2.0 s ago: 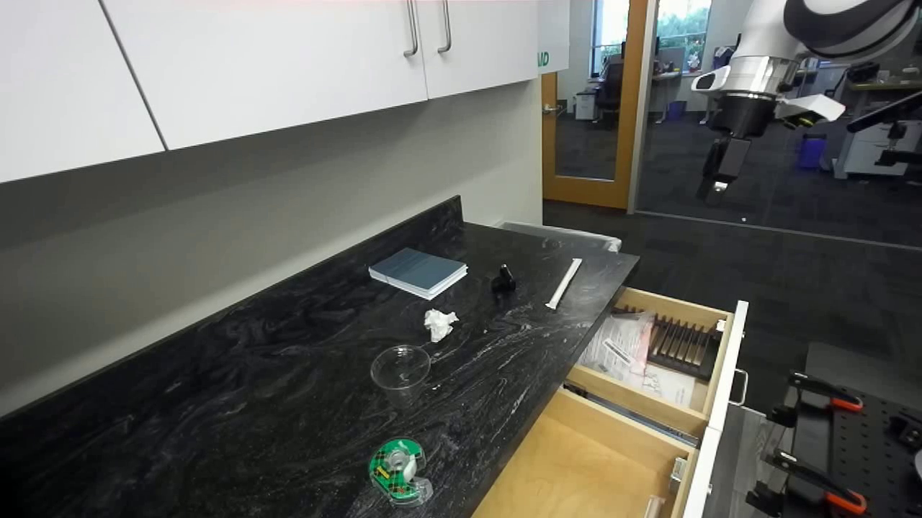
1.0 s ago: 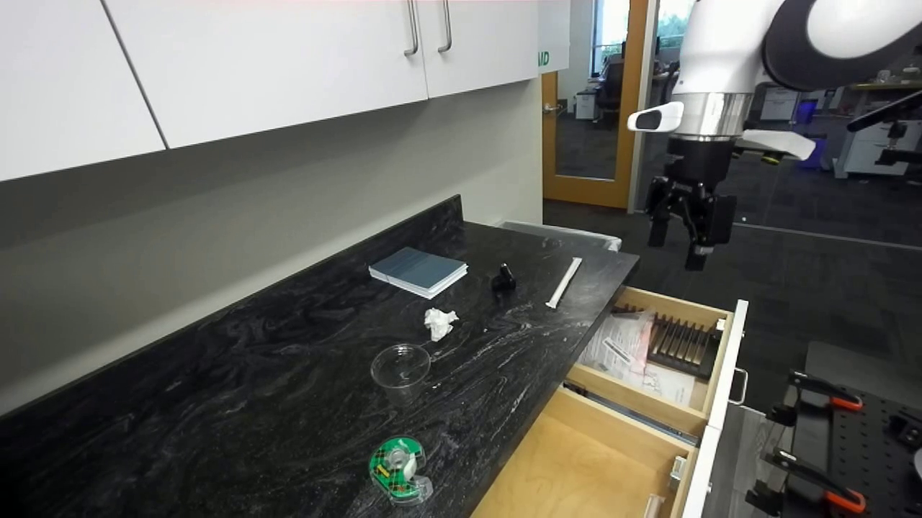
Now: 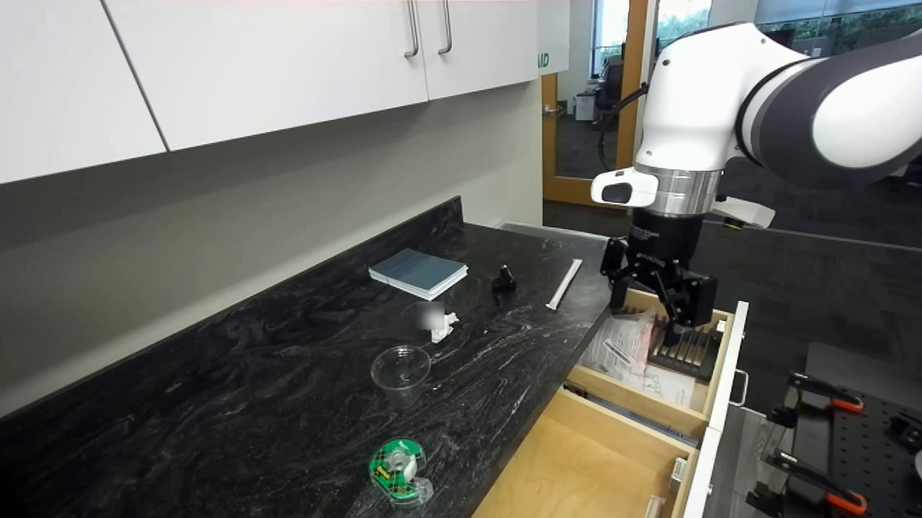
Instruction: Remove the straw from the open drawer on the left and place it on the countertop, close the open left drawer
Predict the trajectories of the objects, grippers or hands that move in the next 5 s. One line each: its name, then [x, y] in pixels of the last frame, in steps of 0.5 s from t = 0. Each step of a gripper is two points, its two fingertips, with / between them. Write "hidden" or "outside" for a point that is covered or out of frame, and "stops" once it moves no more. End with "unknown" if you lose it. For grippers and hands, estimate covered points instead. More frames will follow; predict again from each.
gripper: [615, 307]/[666, 341] [552, 355]/[607, 393] [547, 451]/[612, 487] [548, 453]/[611, 488] [583, 488]/outside [582, 510]/outside [573, 504]/outside [563, 506]/outside outside outside outside

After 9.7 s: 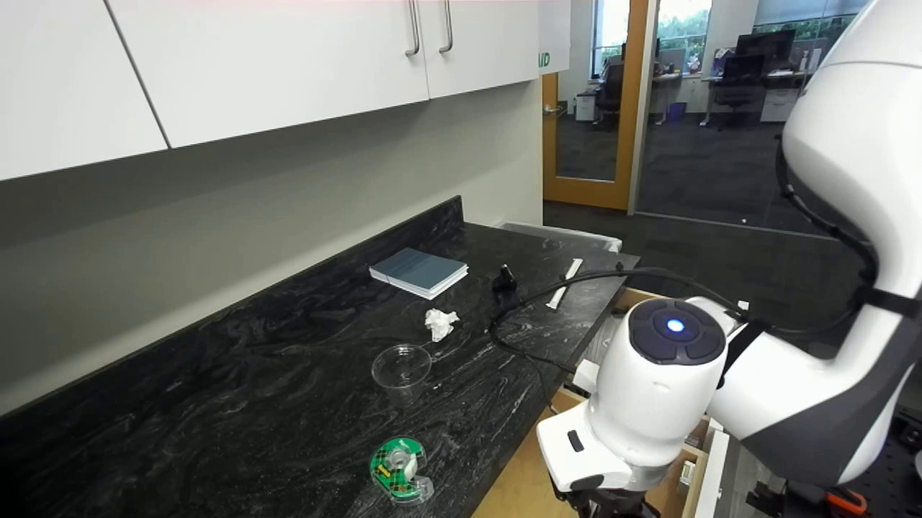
paper-wrapped green straw: hidden hidden [550, 437] [506, 309] [499, 289] [502, 310] [510, 304] [513, 321] [514, 334] stops
gripper: outside outside [539, 441]/[543, 445] [489, 300]/[491, 304] [492, 290]/[493, 293] [496, 312]/[497, 315] [498, 300]/[500, 309] [494, 287]/[505, 321] [513, 314]/[539, 365] [594, 460]/outside [604, 481]/outside

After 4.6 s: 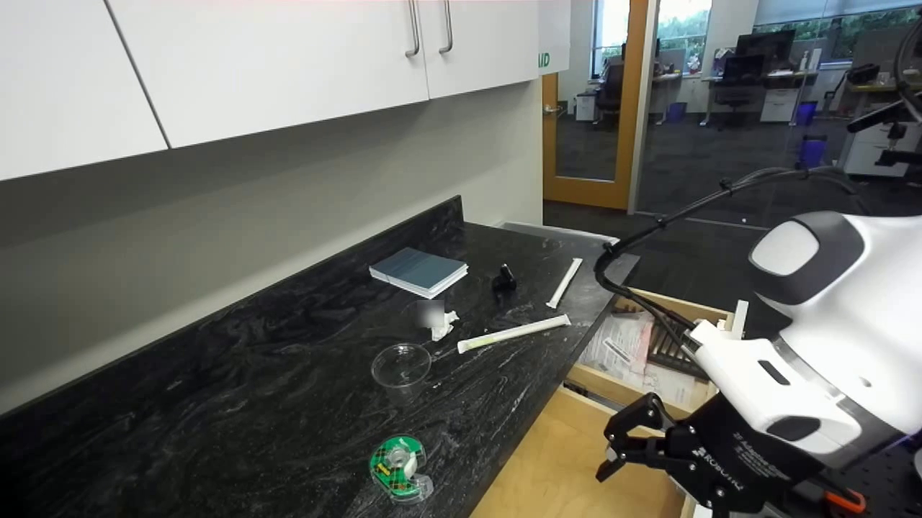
gripper: [604, 481]/outside [612, 499]/outside outside outside outside outside outside outside outside outside outside

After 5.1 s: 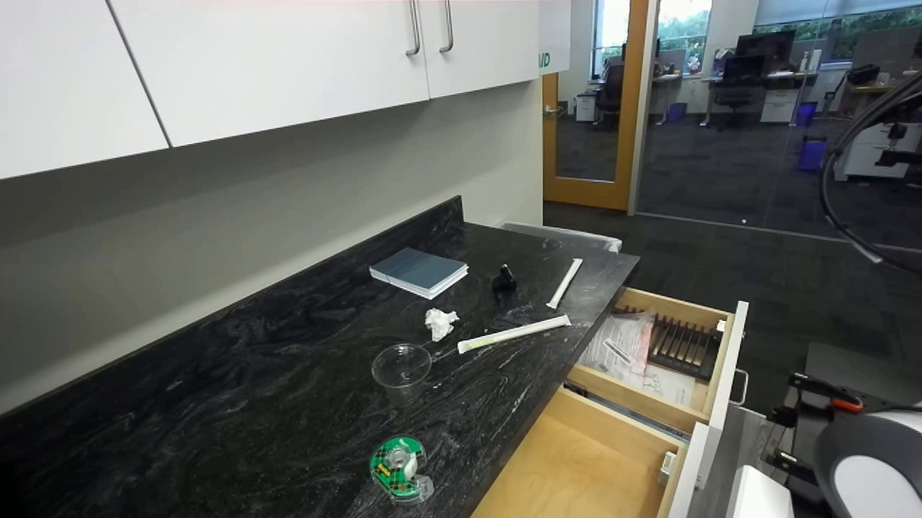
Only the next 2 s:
wooden drawer with white front: [592, 469] [567, 463] [543, 456] [525, 450] [521, 449]
gripper: outside outside [592, 499]/[592, 498] [565, 470]/[565, 470] [556, 473]/[556, 473]

